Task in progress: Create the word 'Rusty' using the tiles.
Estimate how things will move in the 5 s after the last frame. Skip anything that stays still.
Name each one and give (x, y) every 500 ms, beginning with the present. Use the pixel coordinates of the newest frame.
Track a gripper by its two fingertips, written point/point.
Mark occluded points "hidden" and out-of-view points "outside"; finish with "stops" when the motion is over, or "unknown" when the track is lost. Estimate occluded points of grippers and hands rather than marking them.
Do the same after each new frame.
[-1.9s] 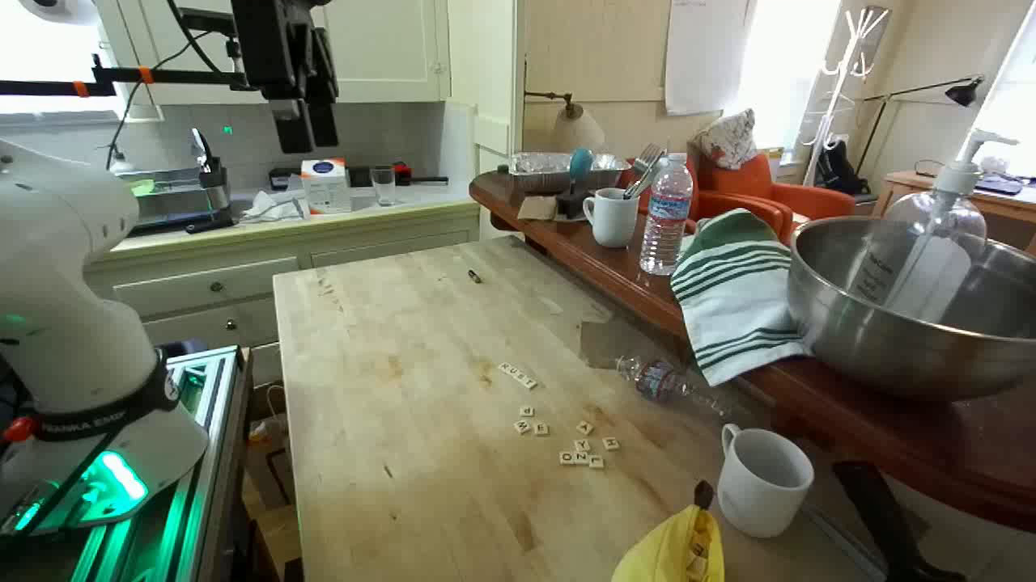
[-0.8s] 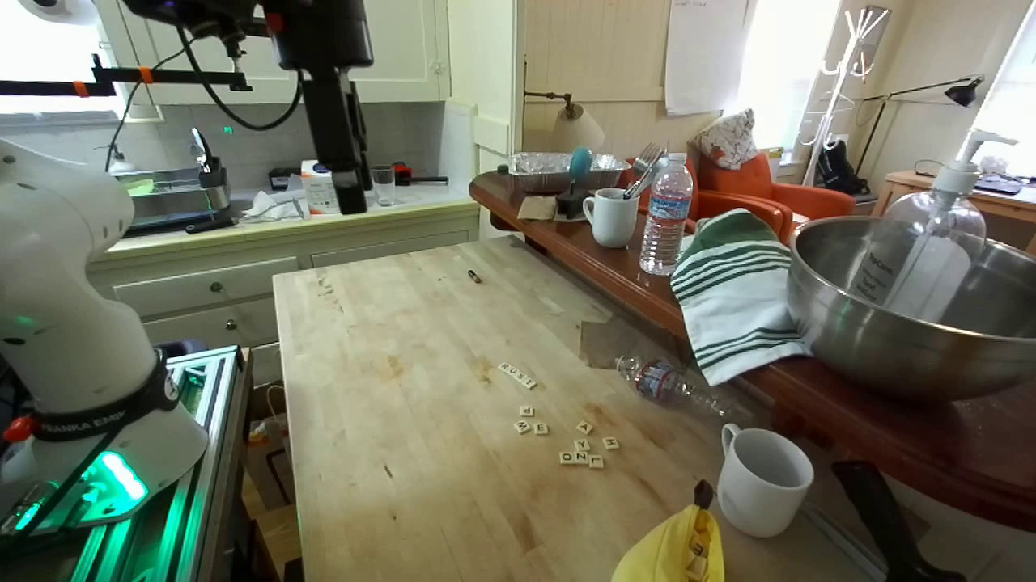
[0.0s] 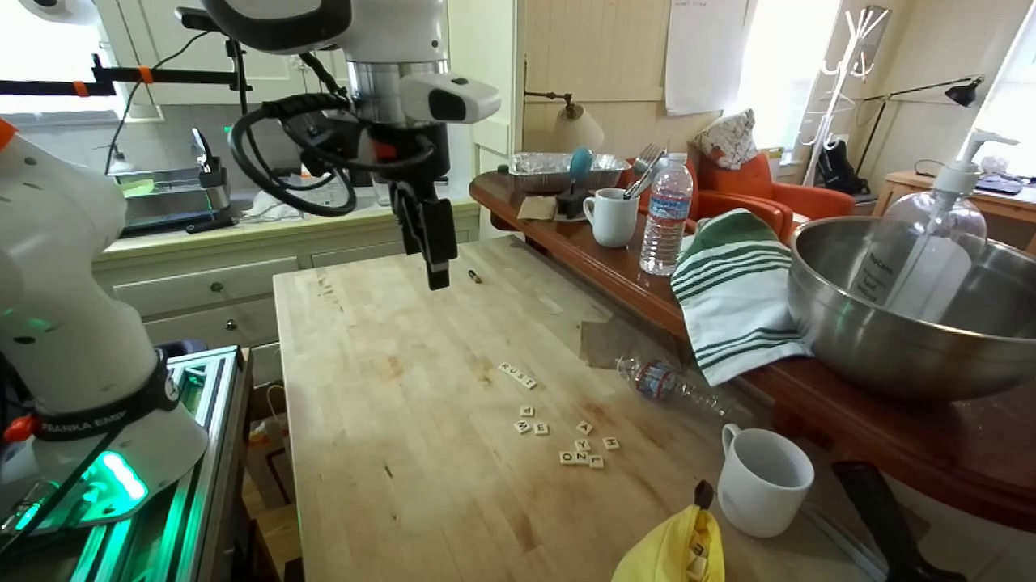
gripper: (438, 289)/(415, 257) (459, 290)/(434, 260) (531, 334)/(494, 305) (554, 386)/(512, 351) (567, 398)/(523, 361) (567, 410)/(524, 373) (576, 435)/(547, 413) (580, 438)/(579, 437) stops

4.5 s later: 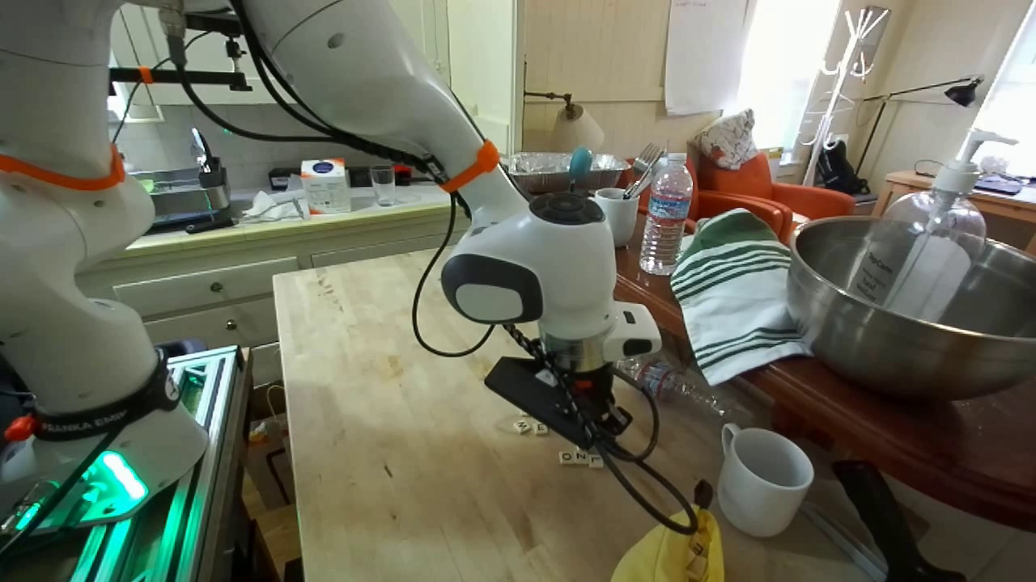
gripper: (588, 445)/(587, 445) (582, 443)/(582, 443) (565, 434)/(564, 434) (560, 423)/(559, 423) (557, 412)/(557, 412) (554, 402)/(554, 401) (544, 394)/(544, 394) stops

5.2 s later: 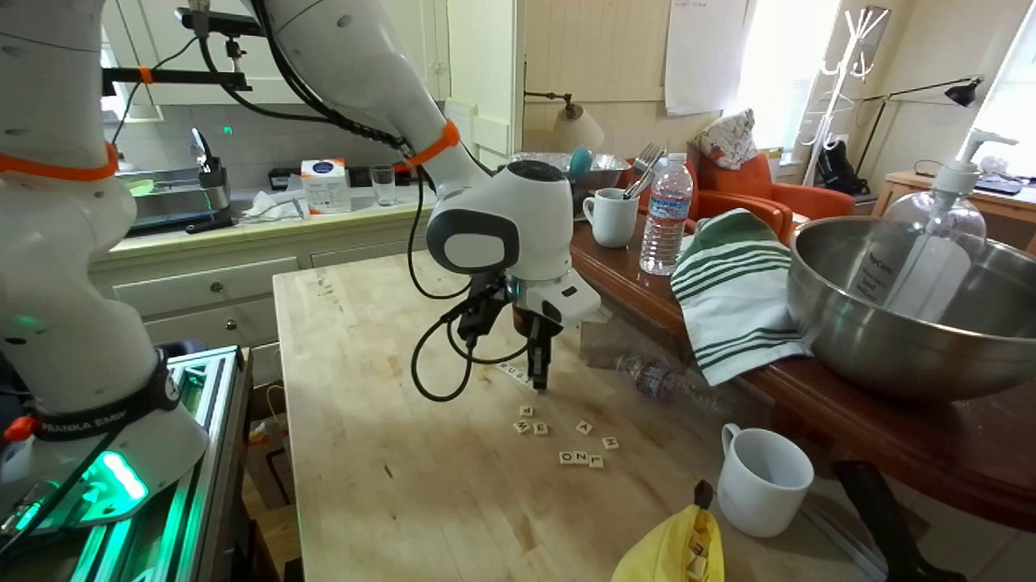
cream letter tile: (526, 411) hidden hidden hidden hidden hidden (546, 430) stops
gripper: (540, 387)/(540, 387) (541, 380)/(541, 380) (532, 401)/(532, 401) (524, 411)/(524, 411) (527, 423)/(527, 423) (534, 447)/(534, 446) (543, 426)/(543, 426) (543, 390)/(531, 376) (533, 376)/(499, 349) (530, 374)/(492, 348) (534, 360)/(494, 337)

